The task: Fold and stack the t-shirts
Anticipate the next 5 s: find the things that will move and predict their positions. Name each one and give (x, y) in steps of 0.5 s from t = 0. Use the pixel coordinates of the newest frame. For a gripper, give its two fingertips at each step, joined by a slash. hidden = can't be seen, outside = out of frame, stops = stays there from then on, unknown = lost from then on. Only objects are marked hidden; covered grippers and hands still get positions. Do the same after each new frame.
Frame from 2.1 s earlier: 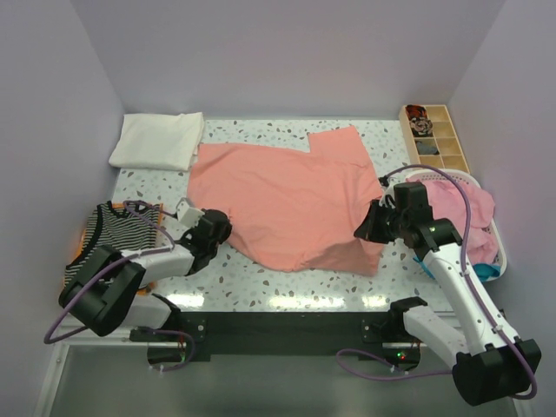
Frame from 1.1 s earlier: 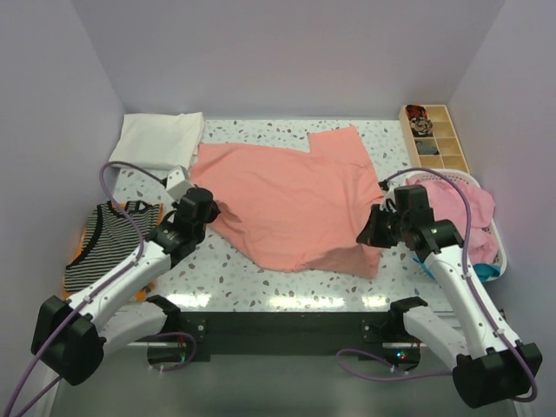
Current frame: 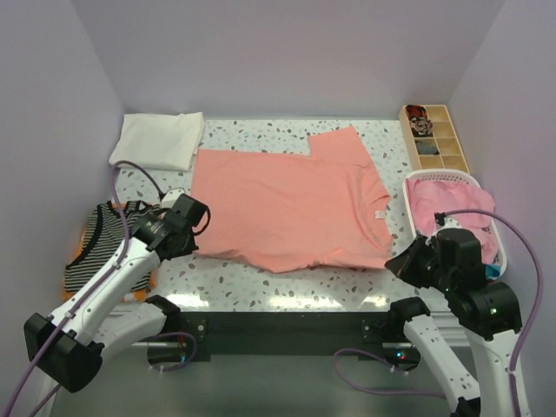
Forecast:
robot's left gripper: (182, 248)/(182, 248) (179, 263)/(179, 263) (190, 243)/(190, 243) (186, 230)/(186, 230) (181, 232)/(181, 232) (179, 232)/(179, 232) (178, 234)/(178, 234) (177, 235)/(177, 235) (170, 221)/(191, 221) (189, 197)/(213, 193) (205, 223)/(227, 218)
robot's right gripper: (388, 262)/(388, 262) (383, 266)/(383, 266) (381, 244)/(381, 244) (380, 233)/(380, 233) (386, 220)/(386, 220) (385, 212)/(385, 212) (379, 206)/(379, 206) (383, 198)/(383, 198) (369, 193)/(386, 198) (353, 195)/(371, 201) (347, 220)/(364, 226)

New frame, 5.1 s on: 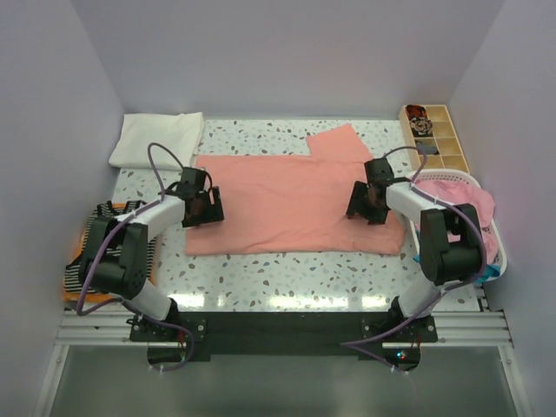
robot's left gripper: (198, 223)/(221, 219) (192, 216)/(216, 212) (219, 160)/(241, 156) (209, 153)/(229, 147) (205, 157)/(225, 152) (197, 169)/(218, 163) (199, 167)/(218, 162) (199, 163)/(215, 160) (191, 167)/(209, 165) (195, 166)/(211, 165) (202, 167)/(217, 169)
robot's right gripper: (350, 216)/(368, 222) (349, 194)/(368, 199) (339, 159)/(358, 165) (350, 137)/(367, 143) (350, 131)/(367, 138) (346, 130)/(360, 136) (345, 139)/(347, 140) (346, 141)/(346, 141) stops

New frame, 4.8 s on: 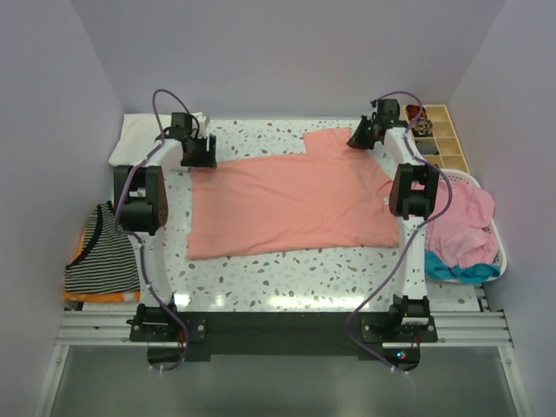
salmon pink t-shirt: (295, 199) (295, 199) (295, 196) (294, 197) (292, 200) (294, 208) (290, 214) stops
robot's left gripper: (198, 165)/(216, 166) (205, 168)/(214, 169) (210, 161)/(210, 161) (212, 162)/(212, 162) (210, 159)/(210, 159) (206, 187)/(206, 187) (200, 192)/(200, 192) (189, 201)/(209, 198) (208, 183)/(226, 181) (212, 184)/(230, 182) (213, 184)/(231, 182)
robot's right gripper: (348, 145)/(348, 145) (348, 146)/(348, 146) (353, 147)/(353, 147) (359, 138)/(359, 138) (367, 139)/(367, 139) (372, 157)/(372, 157) (374, 197)/(375, 197) (373, 187)/(386, 193) (365, 186)/(377, 192) (370, 185)/(381, 191) (370, 187)/(380, 192)

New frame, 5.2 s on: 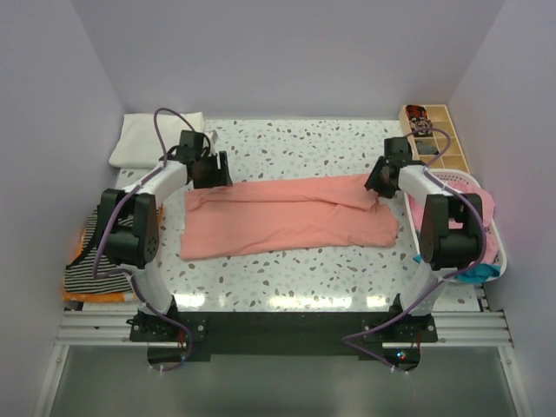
robot's left gripper: (214, 186)/(231, 184) (214, 187)/(232, 185) (216, 188)/(233, 186) (222, 189)/(239, 188) (222, 189)/(239, 188) (221, 189)/(239, 188) (221, 190)/(238, 189) (219, 191)/(237, 190) stops
robot's right gripper: (369, 188)/(378, 193) (371, 190)/(371, 190) (365, 194)/(365, 194) (354, 239)/(366, 244) (348, 202)/(358, 206) (341, 195)/(350, 199) (334, 193)/(344, 196) (332, 194)/(341, 196) (331, 199)/(338, 201) (332, 198)/(340, 200) (336, 200)/(336, 200)

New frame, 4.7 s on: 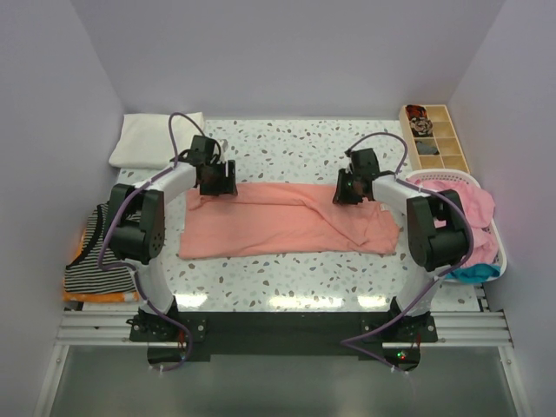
robot's left gripper: (219, 194)/(237, 193) (219, 195)/(237, 194) (220, 195)/(237, 195) (220, 195)/(237, 195) (216, 199)/(234, 199) (207, 204)/(226, 204) (196, 195)/(219, 194) (183, 214)/(205, 211) (186, 209)/(199, 208) (191, 211)/(194, 211) (185, 207)/(185, 207)
robot's right gripper: (334, 201)/(338, 201) (336, 196)/(336, 196) (323, 237)/(327, 238) (336, 205)/(348, 207) (351, 215)/(361, 218) (353, 194)/(363, 198) (351, 193)/(361, 197) (349, 192)/(359, 196) (347, 191)/(357, 196) stops

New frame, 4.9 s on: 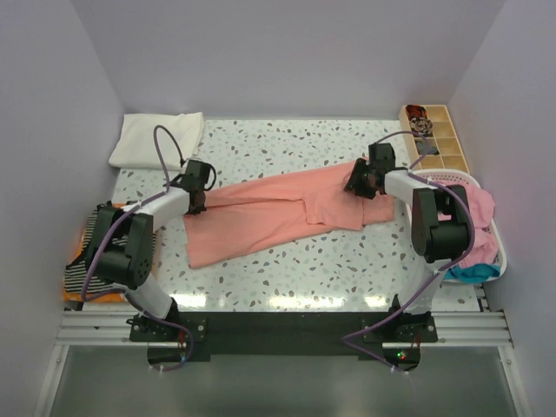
robot's left gripper: (188, 210)/(188, 210) (168, 224)/(185, 225) (176, 199)/(196, 198) (191, 205)/(208, 205) (198, 220)/(208, 219) (197, 228)/(199, 228) (216, 206)/(216, 206) (220, 217)/(220, 217) (220, 205)/(221, 205) (228, 210)/(228, 210) (231, 215)/(231, 215)

